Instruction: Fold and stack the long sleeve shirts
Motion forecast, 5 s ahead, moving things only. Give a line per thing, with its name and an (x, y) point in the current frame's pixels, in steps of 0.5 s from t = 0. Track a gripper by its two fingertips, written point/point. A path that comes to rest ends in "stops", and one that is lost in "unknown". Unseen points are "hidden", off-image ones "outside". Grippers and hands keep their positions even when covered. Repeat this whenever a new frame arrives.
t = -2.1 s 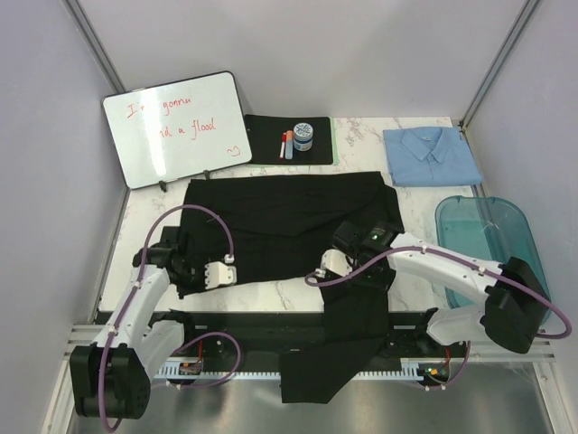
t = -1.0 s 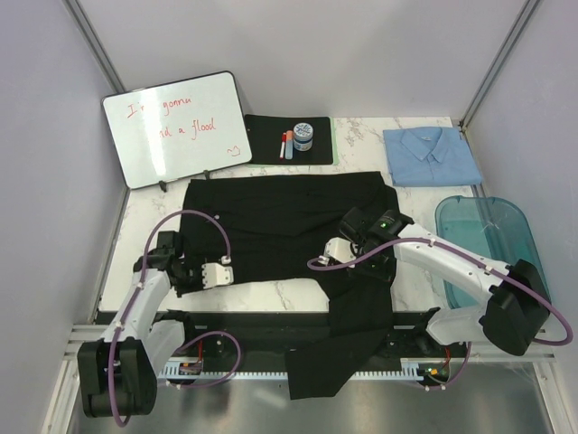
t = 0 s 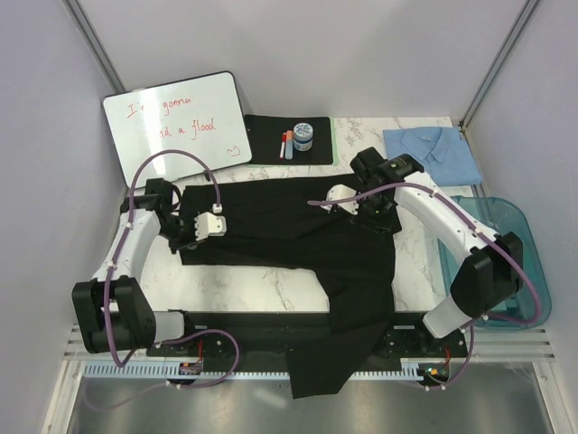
black long sleeve shirt: (309, 250) (308, 250) (308, 251) (308, 245) (303, 234) (302, 233) stops
robot's left gripper: (196, 247)/(196, 247) (197, 252)/(197, 252) (197, 257)/(197, 257) (196, 249)/(196, 249) (194, 235)/(194, 235) (194, 229)/(194, 229) (195, 229)/(195, 229) (195, 222)/(195, 222) (186, 211)/(197, 223) (185, 231)/(201, 244) (186, 243)/(193, 249)
robot's right gripper: (377, 233)/(378, 228) (384, 299)/(387, 272) (384, 285)/(385, 276) (379, 253)/(379, 253) (369, 210)/(369, 210) (364, 200)/(364, 200) (367, 200)/(367, 200) (371, 210)/(371, 210) (365, 215)/(371, 206) (381, 228)/(393, 220) (383, 242)/(391, 237)

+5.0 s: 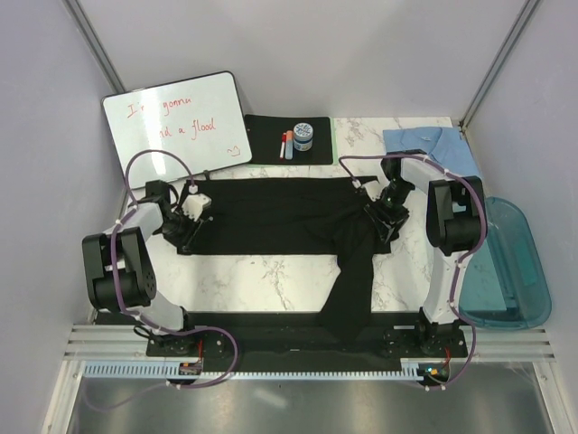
black long sleeve shirt: (300, 231) (300, 243) (299, 247) (299, 247) (299, 247) (299, 247) (299, 247) (296, 242) (295, 234) (297, 226) (295, 223)
robot's left gripper: (186, 243)/(193, 249) (186, 264)/(194, 271) (202, 230)/(212, 244) (300, 309)/(292, 337) (275, 263)/(284, 290) (235, 233)/(254, 246) (238, 236)/(255, 249) (239, 236)/(255, 249) (225, 199)/(248, 211) (212, 193)/(238, 206) (212, 194)/(238, 206)
robot's right gripper: (383, 242)/(391, 237) (391, 262)/(399, 256) (379, 231)/(385, 225) (372, 233)/(377, 228) (355, 291)/(351, 271) (332, 333)/(317, 315) (330, 334)/(314, 319) (324, 323)/(324, 323) (319, 160)/(319, 160) (316, 104)/(316, 104) (312, 98)/(312, 98)

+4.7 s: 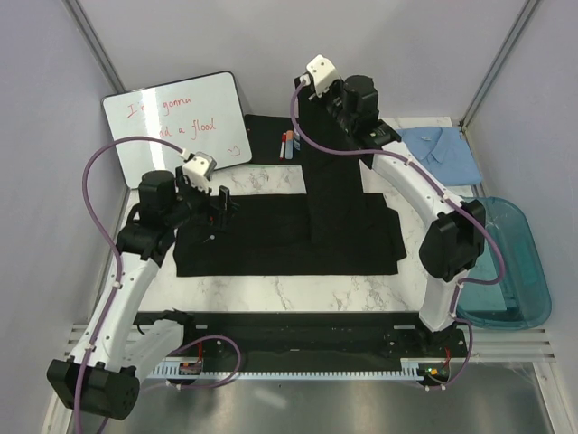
black long sleeve shirt: (297, 222) (294, 225) (291, 229) (290, 231) (290, 231) (289, 228) (289, 233) stops
robot's left gripper: (210, 193)/(237, 205) (214, 192)/(239, 203) (231, 173)/(251, 185) (244, 169)/(259, 187) (260, 176)/(260, 176) (258, 186)/(258, 186) (269, 238)/(269, 238) (257, 269)/(251, 281) (250, 256)/(250, 270) (244, 278)/(247, 285) (249, 278)/(254, 285)
robot's right gripper: (322, 87)/(322, 87) (298, 118)/(298, 118) (281, 158)/(281, 158) (273, 180)/(273, 180) (273, 187)/(277, 176) (296, 200)/(303, 170) (311, 217)/(311, 187) (318, 260)/(312, 234) (327, 235)/(331, 221) (345, 230)/(353, 219) (351, 234)/(359, 223)

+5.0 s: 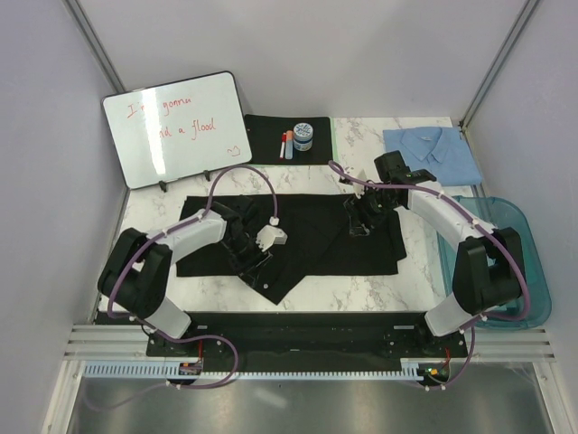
robot's left gripper: (249, 278)/(254, 285) (250, 283)/(254, 290) (249, 278)/(255, 285) (254, 283)/(254, 283) (240, 261)/(240, 261) (218, 230)/(218, 230) (204, 221)/(204, 221) (198, 207)/(203, 216) (204, 227)/(208, 242) (208, 237)/(209, 257) (207, 229)/(207, 229)
robot's right gripper: (351, 233)/(359, 223) (354, 235)/(363, 224) (359, 237)/(366, 227) (370, 236)/(375, 230) (375, 240)/(380, 235) (380, 245)/(384, 242) (385, 248)/(387, 245) (385, 249)/(388, 246) (373, 235)/(376, 231) (365, 239)/(369, 236) (367, 240)/(372, 237)

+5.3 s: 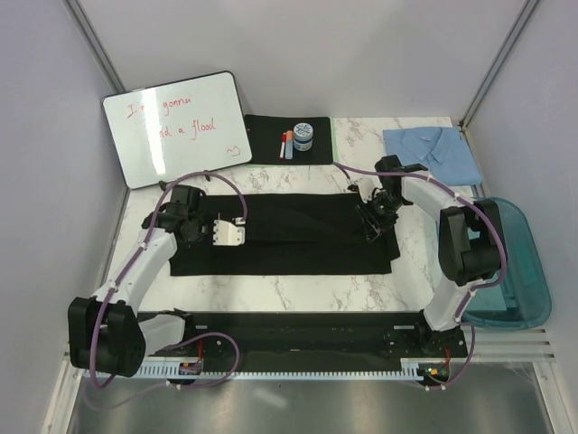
black long sleeve shirt: (283, 235) (283, 235) (283, 235) (287, 234) (298, 231) (299, 230) (299, 227) (305, 222) (309, 218) (309, 224) (312, 237)
robot's left gripper: (204, 232)/(204, 232) (202, 241)/(202, 241) (200, 247)/(200, 249) (199, 220)/(204, 235) (187, 219)/(206, 229) (227, 226)/(234, 239) (204, 239)/(210, 248) (217, 212)/(231, 235) (236, 227)/(242, 244) (251, 251)/(252, 257) (264, 274)/(261, 295)
robot's right gripper: (369, 241)/(373, 237) (373, 245)/(379, 239) (367, 238)/(371, 234) (349, 245)/(350, 244) (367, 232)/(369, 230) (358, 225)/(361, 223) (340, 229)/(343, 226) (374, 193)/(376, 190) (368, 184)/(372, 179) (359, 193)/(364, 189) (348, 235)/(354, 229)

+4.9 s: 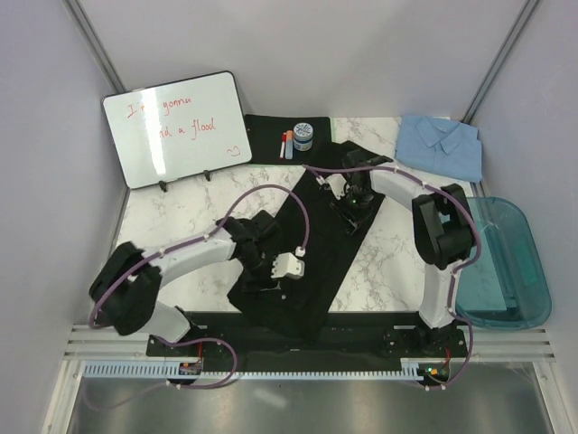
black long sleeve shirt: (312, 237) (312, 237) (312, 237) (313, 237) (315, 236) (316, 236) (319, 231) (325, 217) (330, 205) (331, 200) (332, 195)
robot's left gripper: (264, 278)/(262, 297) (236, 246)/(229, 275) (241, 268)/(230, 296) (246, 276)/(235, 304) (255, 276)/(245, 301) (255, 286)/(251, 296) (259, 276)/(259, 276) (271, 250)/(271, 250) (296, 205)/(296, 205) (307, 181)/(307, 181) (315, 179)/(314, 189)
robot's right gripper: (349, 234)/(354, 229) (334, 278)/(330, 246) (335, 329)/(317, 300) (325, 333)/(307, 310) (323, 331)/(320, 327) (322, 329)/(322, 329) (313, 315)/(313, 315) (324, 285)/(324, 285) (357, 239)/(357, 239) (369, 197)/(369, 197) (371, 194)/(371, 194)

